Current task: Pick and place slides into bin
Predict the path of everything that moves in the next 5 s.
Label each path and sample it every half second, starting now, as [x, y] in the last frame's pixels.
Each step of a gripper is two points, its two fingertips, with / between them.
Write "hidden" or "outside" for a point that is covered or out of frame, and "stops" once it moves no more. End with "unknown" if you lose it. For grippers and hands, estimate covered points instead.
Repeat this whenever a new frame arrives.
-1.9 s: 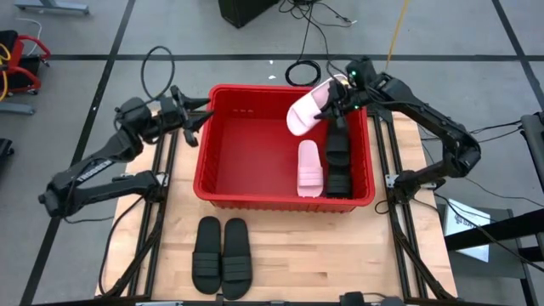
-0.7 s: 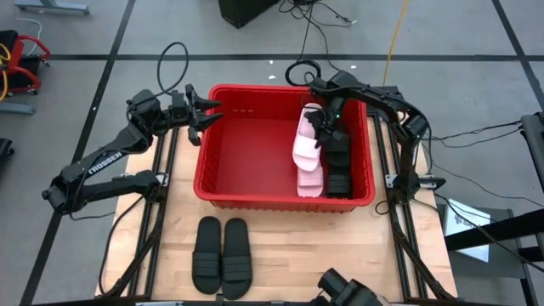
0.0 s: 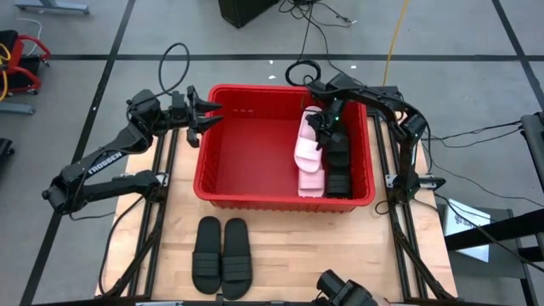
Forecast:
robot's left gripper: [221, 106]/[221, 116] [221, 106]/[221, 116] [221, 106]/[221, 116] [221, 106]/[221, 116] [221, 106]/[221, 116] [222, 108]/[222, 118] [222, 109]/[222, 119] [224, 112]/[224, 122] [224, 112]/[223, 122] [224, 117]/[222, 128] [214, 141]/[209, 154]
robot's right gripper: [317, 150]/[317, 150] [316, 152]/[316, 152] [313, 149]/[312, 147] [313, 147]/[311, 142] [313, 136]/[311, 130] [306, 132]/[305, 126] [289, 145]/[288, 139] [301, 140]/[301, 134] [291, 129]/[292, 123] [282, 111]/[284, 105] [273, 137]/[274, 130]

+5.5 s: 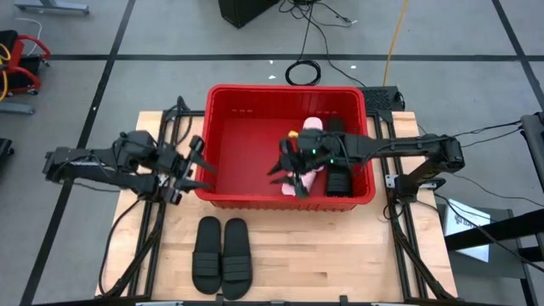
robot's left gripper: [217, 173]/[211, 186] [220, 216]/[214, 230] [217, 237]/[213, 253] [217, 258]/[214, 274] [214, 246]/[213, 260] [205, 243]/[202, 255] [202, 250]/[200, 261] [205, 258]/[201, 267] [205, 264]/[201, 272] [207, 262]/[203, 271] [209, 265]/[205, 274]
robot's right gripper: [269, 181]/[267, 174] [272, 221]/[269, 213] [272, 239]/[269, 231] stops

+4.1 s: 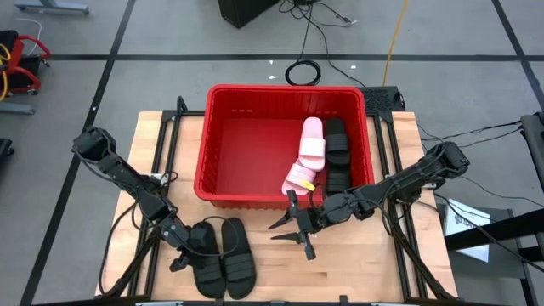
black slide sandal: [207, 259] [207, 260] [207, 260] [207, 261] [207, 265] [210, 272] [219, 275] [236, 268] [241, 217] [244, 154] [248, 106]
robot's left gripper: [206, 262]/[202, 271] [207, 262]/[203, 270] [210, 267]/[205, 275] [209, 274]/[207, 276] [203, 281]/[202, 282] [200, 291]/[199, 292] [206, 297]/[204, 298] [223, 284]/[222, 285] [229, 230]/[228, 231] [245, 154]/[245, 156] [251, 118]/[250, 119]
robot's right gripper: [271, 238]/[269, 230] [271, 238]/[269, 230] [271, 238]/[269, 230] [271, 238]/[269, 230] [271, 238]/[269, 230] [271, 239]/[269, 231] [277, 252]/[274, 244] [283, 259]/[280, 250] [297, 219]/[298, 209] [313, 164]/[317, 156] [324, 119]/[329, 112]

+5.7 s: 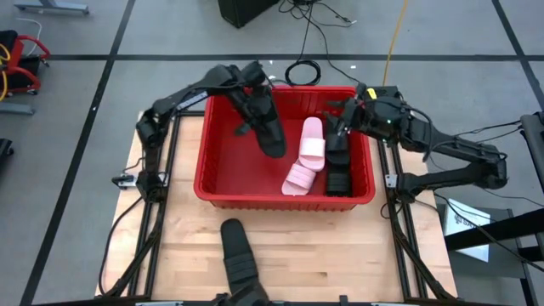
black slide sandal: [267, 121] [273, 137] [279, 153] [281, 160] [281, 163] stops
robot's left gripper: [268, 133]/[267, 134] [273, 154]/[273, 155] [278, 167]/[277, 168] [278, 171]/[278, 171] [280, 178]/[280, 179] [281, 177]/[280, 179] [285, 170]/[281, 176] [284, 161]/[280, 169] [281, 156]/[278, 165] [282, 148]/[279, 157] [286, 138]/[283, 148]

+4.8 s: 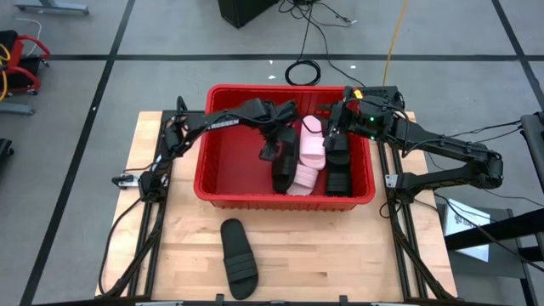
robot's left gripper: [281, 140]/[279, 150] [290, 149]/[287, 159] [286, 156]/[284, 165] [281, 157]/[279, 166] [281, 159]/[281, 160] [278, 150]/[278, 152] [281, 139]/[279, 146] [277, 149]/[274, 156] [281, 155]/[278, 162] [283, 158]/[280, 163] [279, 160]/[279, 160]

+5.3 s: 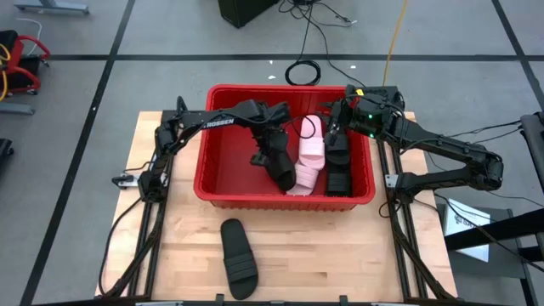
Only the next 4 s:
robot's left gripper: [274, 158]/[273, 158] [281, 158]/[281, 158] [273, 158]/[273, 158] [274, 155]/[274, 155] [276, 163]/[276, 163] [278, 164]/[278, 164] [280, 159]/[279, 160] [279, 142]/[277, 148] [268, 124]/[268, 131]

